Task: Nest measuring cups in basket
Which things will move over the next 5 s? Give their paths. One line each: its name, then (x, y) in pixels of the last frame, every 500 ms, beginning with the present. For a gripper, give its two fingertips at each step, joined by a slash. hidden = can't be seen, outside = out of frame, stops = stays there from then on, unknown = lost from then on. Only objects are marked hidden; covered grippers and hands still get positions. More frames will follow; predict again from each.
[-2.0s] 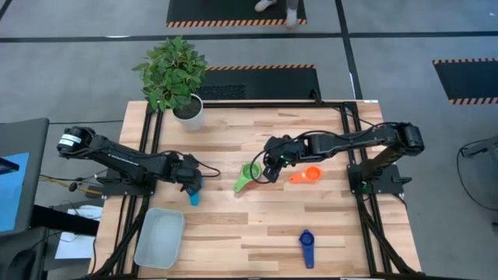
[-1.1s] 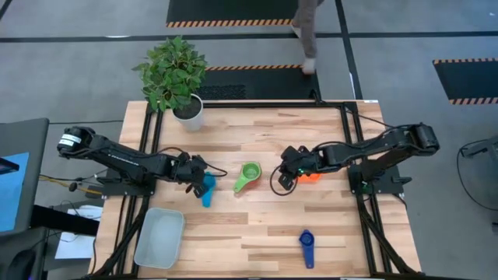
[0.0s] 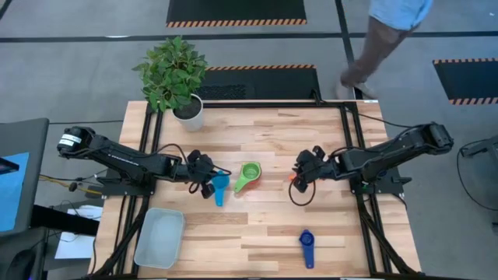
light blue measuring cup: (220, 187) (230, 185) (242, 187) (249, 183) (247, 175) stops
robot's left gripper: (218, 174)/(218, 174) (227, 171)/(227, 171) (238, 171)/(238, 171) (248, 168)/(248, 168) (249, 158)/(249, 158) (248, 161)/(248, 161) (246, 154)/(247, 159) (247, 156)/(248, 161) (225, 158)/(227, 163) stops
robot's right gripper: (292, 169)/(294, 165) (298, 168)/(301, 165) (300, 170)/(303, 167) (301, 170)/(304, 167) (301, 170)/(304, 167) (301, 171)/(304, 168) (301, 170)/(304, 167) (310, 173)/(313, 171) (309, 175)/(312, 172) (316, 172)/(319, 169) (316, 171)/(319, 168)

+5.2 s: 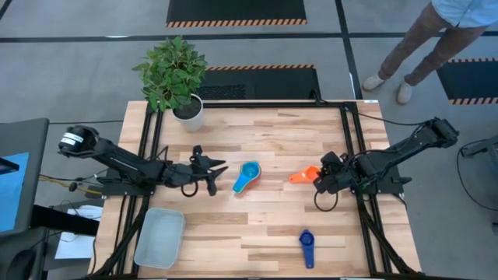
orange measuring cup: (307, 175) (306, 175) (306, 175) (286, 177) (267, 179) (251, 180) (248, 179) (246, 179) stops
robot's left gripper: (226, 162)/(228, 166) (224, 160)/(227, 164) (224, 160)/(226, 164) (226, 164)/(228, 169) (227, 167)/(228, 172) (226, 168)/(228, 173) (226, 168)/(227, 173) (226, 168)/(227, 173) (227, 173)/(229, 177) (233, 173)/(234, 177) (236, 176)/(237, 180)
robot's right gripper: (316, 173)/(321, 169) (318, 168)/(326, 163) (315, 170)/(320, 165) (305, 167)/(306, 166) (273, 168)/(273, 168) (250, 167)/(250, 167) (249, 165)/(249, 162) (251, 166)/(252, 161) (257, 188)/(257, 184) stops

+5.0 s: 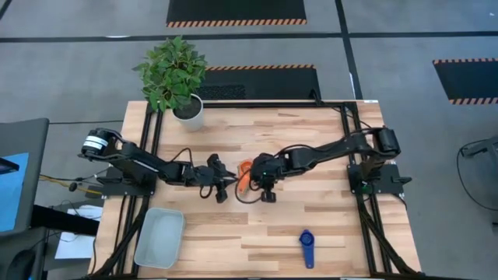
dark blue measuring cup: (307, 247) (307, 247) (307, 247) (307, 247) (298, 238) (263, 188) (251, 170) (249, 173) stops
robot's left gripper: (236, 176)/(237, 180) (236, 179)/(237, 183) (231, 159)/(234, 164) (231, 162)/(234, 166) (231, 162)/(234, 166) (231, 163)/(233, 167) (230, 162)/(232, 166) (230, 162)/(232, 166) (230, 162)/(232, 166) (223, 159)/(225, 163) (215, 158)/(218, 162)
robot's right gripper: (255, 186)/(255, 183) (286, 206)/(287, 201) (306, 226)/(309, 219) (310, 239)/(313, 232) (302, 226)/(302, 226) (265, 176)/(266, 175) (255, 160)/(256, 159) (253, 164)/(254, 163) (250, 164)/(254, 161) (256, 165)/(261, 155) (280, 173)/(281, 163)

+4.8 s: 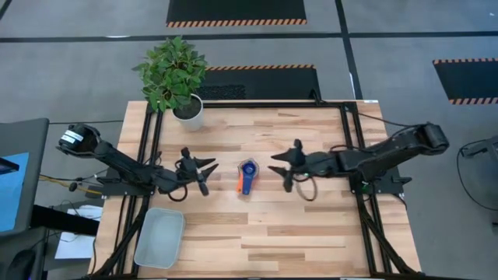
robot's left gripper: (216, 160)/(219, 164) (214, 154)/(216, 158) (208, 151)/(208, 152) (207, 152)/(207, 152) (219, 160)/(219, 160) (234, 153)/(240, 159) (242, 158)/(251, 165) (240, 158)/(249, 166) (241, 158)/(249, 167) (241, 152)/(249, 160) (241, 154)/(249, 162)
robot's right gripper: (267, 168)/(270, 158) (297, 176)/(297, 167) (311, 175)/(310, 167) (319, 177)/(317, 169) (317, 170)/(316, 162) (316, 165)/(314, 157) (313, 165)/(312, 157) (313, 166)/(311, 159) (315, 165)/(313, 156) (314, 161)/(314, 151) (324, 130)/(325, 124)

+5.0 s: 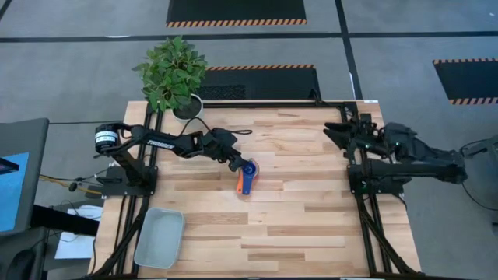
light blue measuring cup: (247, 174) (247, 174) (247, 174) (247, 174) (247, 174) (248, 175) (249, 176) (245, 176) (237, 177) (217, 189) (183, 213)
orange measuring cup: (245, 174) (244, 174) (244, 174) (244, 174) (244, 175) (246, 176) (247, 176) (242, 176) (234, 177) (214, 190) (179, 214)
dark blue measuring cup: (248, 177) (248, 177) (248, 177) (248, 177) (248, 177) (247, 177) (247, 177) (243, 177) (236, 178) (215, 190) (181, 215)
green measuring cup: (247, 175) (247, 175) (247, 175) (247, 175) (247, 175) (249, 176) (250, 177) (245, 177) (238, 178) (217, 190) (183, 214)
red measuring cup: (248, 177) (248, 177) (248, 177) (248, 177) (248, 177) (249, 178) (250, 179) (246, 180) (239, 180) (218, 192) (184, 215)
robot's left gripper: (241, 154)/(249, 162) (238, 156)/(247, 163) (238, 157)/(247, 164) (240, 155)/(249, 161) (243, 164)/(251, 169) (245, 165)/(249, 168) (246, 166)/(248, 167) (244, 165)/(246, 167) (238, 164)/(240, 166) (219, 176)/(220, 178) (186, 199)/(187, 201)
robot's right gripper: (324, 130)/(325, 124) (317, 122)/(319, 117) (316, 124)/(318, 118) (316, 125)/(317, 119) (316, 126)/(317, 121) (316, 126)/(317, 121) (315, 133)/(316, 128) (314, 134)/(315, 131) (314, 135)/(316, 132) (308, 137)/(309, 133) (297, 136)/(299, 132)

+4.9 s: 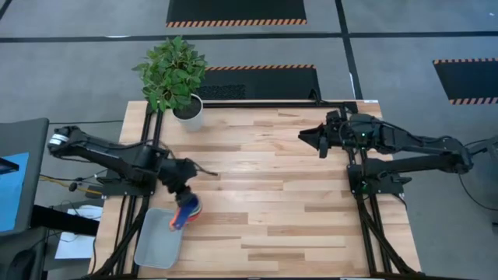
light blue measuring cup: (187, 210) (166, 225) (165, 229) (167, 235) (168, 233) stops
orange measuring cup: (184, 211) (160, 226) (161, 232) (164, 238) (166, 236) stops
dark blue measuring cup: (185, 212) (163, 226) (165, 232) (168, 239) (169, 237) stops
green measuring cup: (188, 211) (167, 226) (166, 229) (167, 235) (169, 233) stops
red measuring cup: (188, 212) (167, 226) (167, 229) (168, 234) (170, 232) stops
robot's left gripper: (191, 195)/(193, 198) (169, 207)/(171, 210) (167, 212)/(169, 216) (168, 217)/(173, 224) (166, 217)/(171, 226) (192, 196)/(196, 202) (227, 155)/(227, 155) (217, 152)/(217, 152) (203, 155)/(203, 155) (196, 153)/(196, 153) (195, 155)/(195, 155)
robot's right gripper: (299, 136)/(301, 132) (292, 135)/(294, 132) (289, 136)/(290, 133) (289, 138)/(291, 134) (289, 141)/(291, 137) (301, 143)/(301, 140) (299, 162)/(299, 161) (314, 154)/(314, 154) (308, 156)/(308, 156) (315, 155)/(315, 155) (316, 159)/(316, 159)

